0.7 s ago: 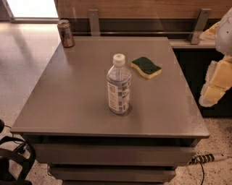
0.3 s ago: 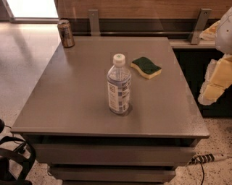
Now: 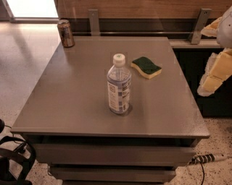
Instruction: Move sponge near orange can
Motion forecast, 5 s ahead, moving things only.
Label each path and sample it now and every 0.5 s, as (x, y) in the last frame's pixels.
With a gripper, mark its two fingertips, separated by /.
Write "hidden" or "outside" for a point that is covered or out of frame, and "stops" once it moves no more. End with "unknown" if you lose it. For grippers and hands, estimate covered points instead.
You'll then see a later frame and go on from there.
green and yellow sponge: (146, 68) (146, 68) (146, 68) (146, 68) (146, 68) (146, 68) (146, 68) (145, 68) (142, 69) (140, 65) (141, 53)
robot gripper: (202, 93)/(202, 32) (188, 86)/(196, 38) (170, 83)/(182, 44) (153, 79)/(168, 46) (143, 79)/(161, 49) (139, 80)/(158, 53) (140, 85)/(161, 60) (139, 84)/(153, 63) (139, 81)/(149, 65) (141, 76)/(148, 62) (143, 64)/(150, 49)

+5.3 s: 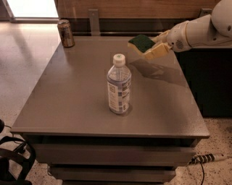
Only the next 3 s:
green and yellow sponge: (142, 45) (129, 31) (110, 24) (99, 27) (92, 30) (87, 33) (82, 35)
robot gripper: (145, 56)/(151, 41) (133, 43)/(137, 27) (112, 36)/(117, 20) (100, 38)/(106, 23) (93, 41)/(99, 26) (89, 44)/(94, 29) (84, 47)/(90, 32)

